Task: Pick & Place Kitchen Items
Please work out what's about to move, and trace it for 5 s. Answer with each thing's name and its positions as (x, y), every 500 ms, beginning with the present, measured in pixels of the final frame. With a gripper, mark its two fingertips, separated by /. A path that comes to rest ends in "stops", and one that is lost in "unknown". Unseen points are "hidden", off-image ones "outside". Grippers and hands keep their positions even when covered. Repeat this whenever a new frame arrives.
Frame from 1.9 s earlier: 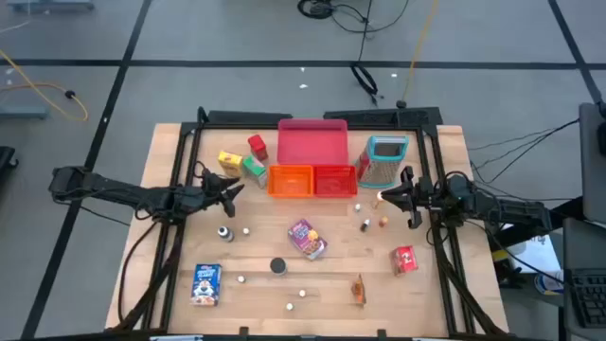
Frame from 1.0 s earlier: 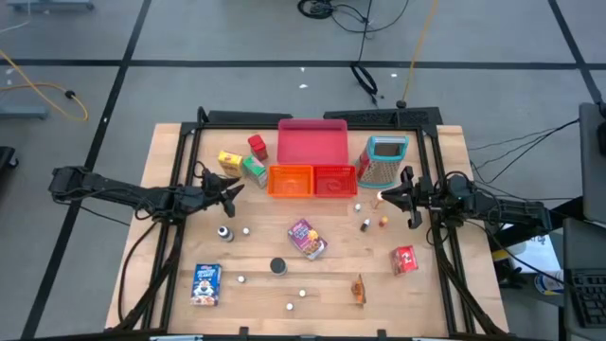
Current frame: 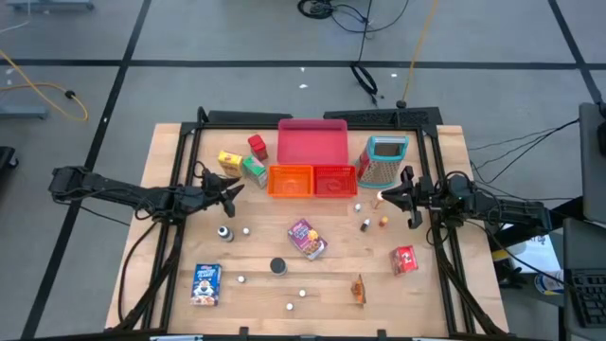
small orange bottle with white cap: (378, 200) (378, 200) (378, 200) (378, 200) (378, 200) (378, 200) (378, 201) (376, 200) (368, 189) (347, 184) (333, 176)
robot's right gripper: (379, 200)/(378, 198) (379, 200)/(379, 198) (375, 196)/(376, 190) (373, 196)/(375, 187) (372, 197)/(374, 190) (372, 197)/(374, 191) (372, 194)/(373, 192) (371, 188)/(371, 187) (360, 180)/(361, 178) (339, 175)/(340, 173) (324, 166)/(325, 164)

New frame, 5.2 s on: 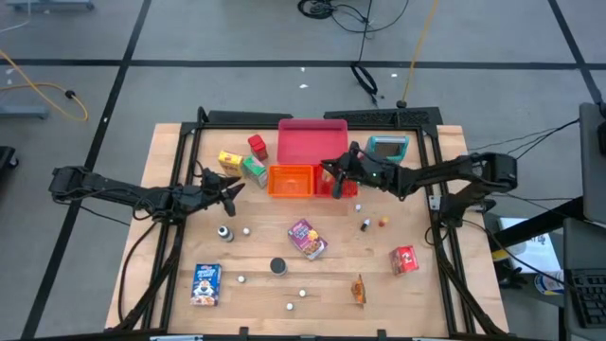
robot's right gripper: (319, 164)/(320, 162) (317, 160)/(318, 159) (315, 162)/(317, 157) (315, 166)/(318, 159) (329, 204)/(330, 197) (352, 218)/(352, 211) (362, 220)/(362, 212) (367, 221)/(367, 214) (370, 223)/(371, 216) (372, 218)/(373, 217) (368, 216)/(368, 214)

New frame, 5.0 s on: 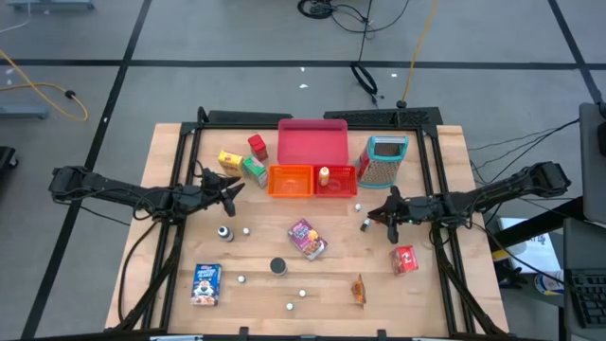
small red bottle with yellow cap: (378, 220) (368, 206) (356, 194) (344, 184) (340, 183) (338, 182) (336, 177) (330, 175) (330, 170) (331, 172) (331, 185)
robot's right gripper: (368, 216)/(368, 214) (359, 200)/(360, 198) (346, 188)/(347, 186) (335, 176)/(335, 175) (333, 177)/(334, 176) (329, 177)/(330, 176) (332, 166)/(333, 165) (322, 170)/(323, 168) (324, 164)/(325, 163) (324, 166)/(327, 163) (321, 175)/(324, 170)

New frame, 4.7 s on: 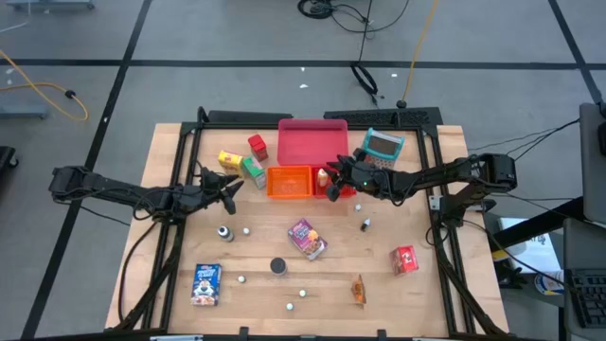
tiny shaker with silver cap: (357, 207) (357, 207) hidden hidden (357, 207) (358, 207) (356, 206) (351, 201) (346, 197) (344, 194) (342, 191)
robot's right gripper: (323, 166)/(327, 162) (323, 183)/(325, 179) (340, 205)/(342, 201) (352, 211)/(354, 207) (356, 208)/(358, 204) (354, 206)/(356, 202) (355, 205)/(357, 202) (353, 209)/(354, 207) (343, 196)/(344, 194) (338, 180)/(339, 178) (335, 179)/(338, 174)

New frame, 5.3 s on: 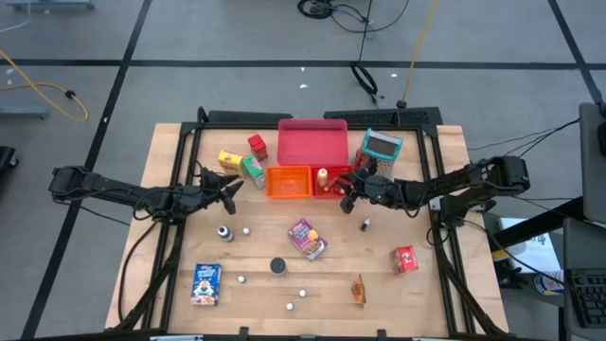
small dark bottle with white cap: (365, 225) hidden (365, 225) (365, 225) (365, 225) (363, 225) (360, 224) (358, 223) (353, 214) (342, 194) (342, 179)
robot's right gripper: (336, 180)/(339, 176) (342, 210)/(343, 205) (355, 221)/(356, 215) (361, 225)/(362, 218) (367, 226)/(368, 219) (364, 227)/(365, 219) (356, 225)/(358, 217) (355, 225)/(356, 219) (353, 220)/(354, 217) (341, 194)/(342, 191) (340, 177)/(341, 174)

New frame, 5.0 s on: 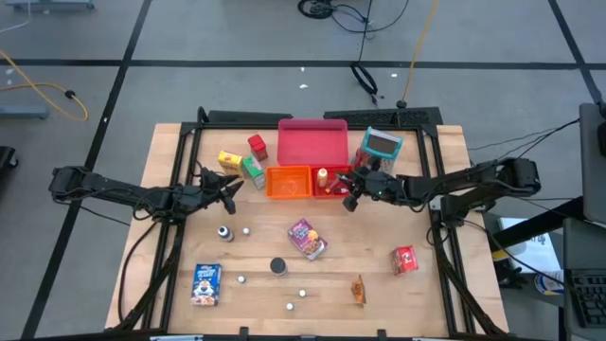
robot's left gripper: (239, 176)/(244, 182) (239, 176)/(244, 182) (239, 176)/(244, 182) (243, 180)/(247, 186) (249, 211)/(247, 219) (247, 222)/(245, 231) (234, 227)/(233, 235) (233, 230)/(232, 238) (232, 226)/(231, 240) (228, 223)/(228, 237) (227, 227)/(228, 240)
robot's right gripper: (340, 177)/(341, 174) (337, 176)/(339, 172) (338, 174)/(342, 169) (333, 179)/(336, 174) (330, 189)/(333, 183) stops

